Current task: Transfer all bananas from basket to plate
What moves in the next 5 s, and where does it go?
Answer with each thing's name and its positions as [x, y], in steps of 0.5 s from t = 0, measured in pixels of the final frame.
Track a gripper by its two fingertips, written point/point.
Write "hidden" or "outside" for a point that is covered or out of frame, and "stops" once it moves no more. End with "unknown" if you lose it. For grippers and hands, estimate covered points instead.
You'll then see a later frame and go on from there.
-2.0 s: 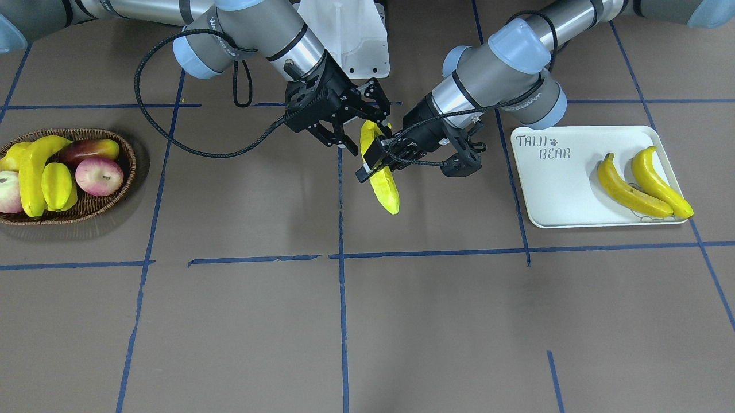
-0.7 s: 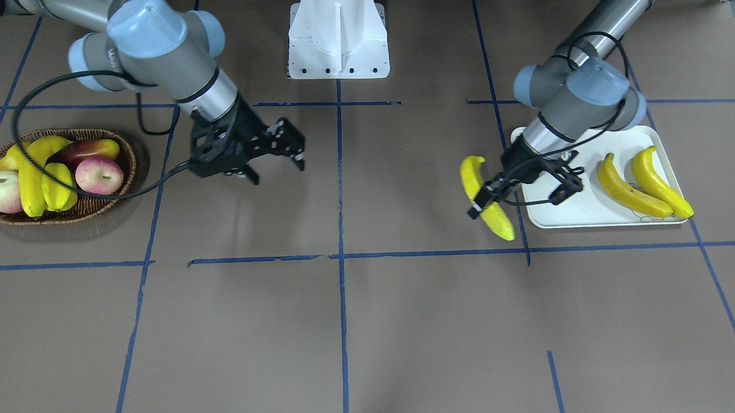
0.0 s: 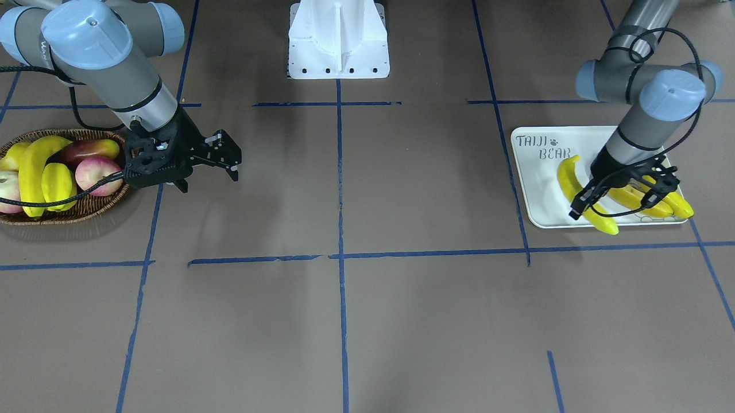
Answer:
yellow banana: [583, 197] [593, 195] [603, 192] stops
robot's left gripper: [604, 203]/[595, 210] [621, 187]/[600, 203] [619, 182]/[595, 194] [608, 183]/[583, 193] stops
robot's right gripper: [235, 178]/[189, 189] [230, 177]/[184, 187] [182, 157]/[132, 169] [97, 134]/[46, 149] [62, 138]/[16, 147] [53, 156]/[18, 163] [49, 159]/[15, 164] [49, 163]/[19, 168] [51, 166]/[23, 171] stops

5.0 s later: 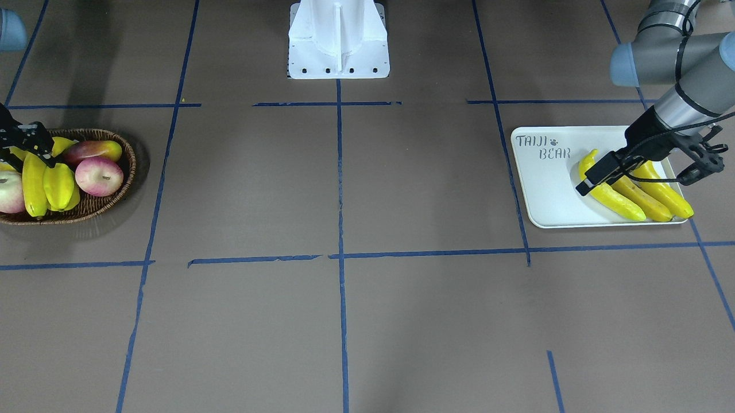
yellow banana: [36, 174] [40, 170] [43, 160] [47, 149] [82, 149] [173, 166] [265, 184] [323, 186] [354, 177] [376, 171] [379, 169]
robot's left gripper: [604, 183]/[578, 193] [604, 184]/[579, 193] [602, 183]/[577, 193] [600, 183]/[575, 193] [592, 184]/[567, 194] [569, 185]/[547, 195] [520, 181]/[499, 191] [457, 172]/[429, 177] [427, 172]/[395, 170] [412, 184]/[380, 184] [392, 183]/[368, 183]
robot's right gripper: [54, 166]/[26, 170] [55, 166]/[36, 169] [50, 161]/[31, 165] [49, 142]/[29, 146] [90, 144]/[67, 149] [185, 168]/[165, 176] [278, 175]/[258, 181] [346, 179]/[327, 185] [372, 164]/[354, 173] [381, 157]/[363, 167] [385, 156]/[366, 165]

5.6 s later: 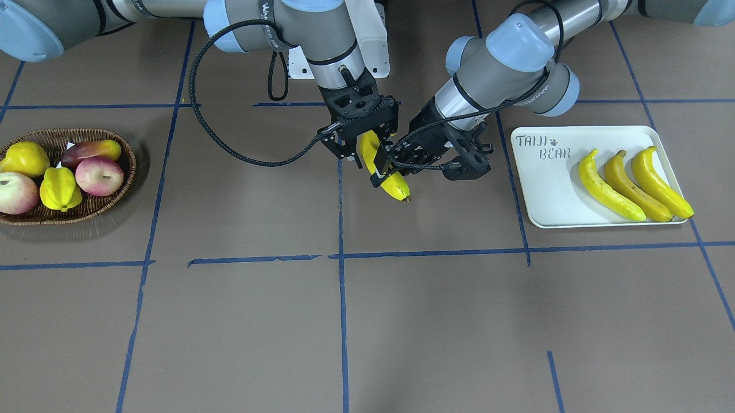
yellow banana: [382, 168] [434, 175] [486, 182] [538, 190] [562, 190] [579, 190] stops
robot's left gripper: [384, 184]/[372, 184] [388, 186]/[377, 186] [447, 205]/[437, 208] [538, 210]/[531, 216] [585, 198]/[577, 204] [609, 196]/[592, 205] [682, 190]/[650, 197] outside/[723, 176] outside outside outside
robot's right gripper: [385, 156]/[364, 166] [393, 139]/[350, 161] [344, 138]/[299, 159] [277, 167]/[229, 182] [260, 168]/[211, 184] [255, 170]/[206, 186] [194, 187]/[141, 203] [76, 188]/[18, 210] outside outside outside

